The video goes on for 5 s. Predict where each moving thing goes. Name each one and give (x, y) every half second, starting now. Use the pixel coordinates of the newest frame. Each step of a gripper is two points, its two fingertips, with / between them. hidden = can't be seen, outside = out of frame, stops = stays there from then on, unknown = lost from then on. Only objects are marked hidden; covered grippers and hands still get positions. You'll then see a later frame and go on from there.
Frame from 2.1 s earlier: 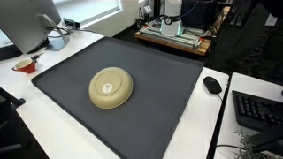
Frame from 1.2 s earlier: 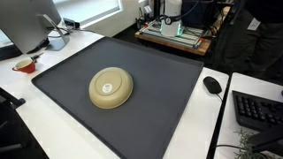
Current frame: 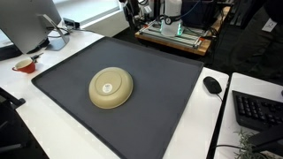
gripper: (132, 29)/(137, 27) (133, 31)/(137, 28) (131, 39)/(127, 36) (135, 45)/(131, 42) (135, 45)/(131, 42) (135, 46)/(130, 40) (133, 56)/(129, 51) (132, 58)/(127, 53) (129, 64)/(126, 60) (130, 67)/(127, 63) (123, 67)/(119, 61)

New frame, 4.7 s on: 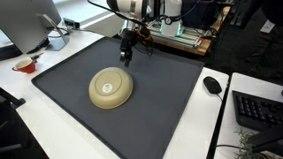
beige bowl: (111, 88) (111, 88) (110, 88) (110, 89) (109, 85) (109, 75) (106, 64) (110, 60) (114, 59) stops
gripper: (127, 67)/(123, 62) (124, 68)/(119, 63) (126, 71)/(122, 66) (123, 74)/(119, 70) (119, 71)/(117, 68) (114, 59)/(114, 58) (111, 47)/(111, 45) (122, 43)/(122, 41) stops

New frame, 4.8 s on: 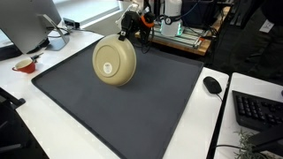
beige bowl: (115, 60) (115, 61) (115, 61) (116, 66) (119, 74) (118, 74) (119, 75) (119, 73) (117, 72) (112, 66) (108, 71)
gripper: (123, 42)/(123, 41) (123, 42)/(123, 41) (124, 44)/(124, 42) (127, 49)/(127, 48) (130, 58)/(130, 57) (127, 56)/(128, 55) (126, 61)/(128, 53) (128, 67)/(132, 55) (126, 61)/(127, 55) (126, 49)/(126, 48) (127, 54)/(127, 53)

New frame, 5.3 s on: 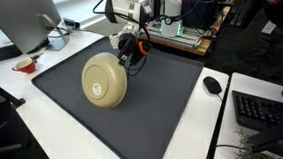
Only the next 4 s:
beige bowl: (104, 80) (105, 85) (110, 87) (107, 82) (107, 82) (109, 83) (112, 84) (114, 85) (114, 85)
gripper: (123, 66)/(123, 65) (120, 73)/(121, 71) (131, 77)/(137, 69) (123, 68)/(130, 58) (120, 64)/(125, 54) (126, 67)/(129, 58) (131, 69)/(133, 60) (128, 68)/(129, 61) (139, 64)/(138, 58)

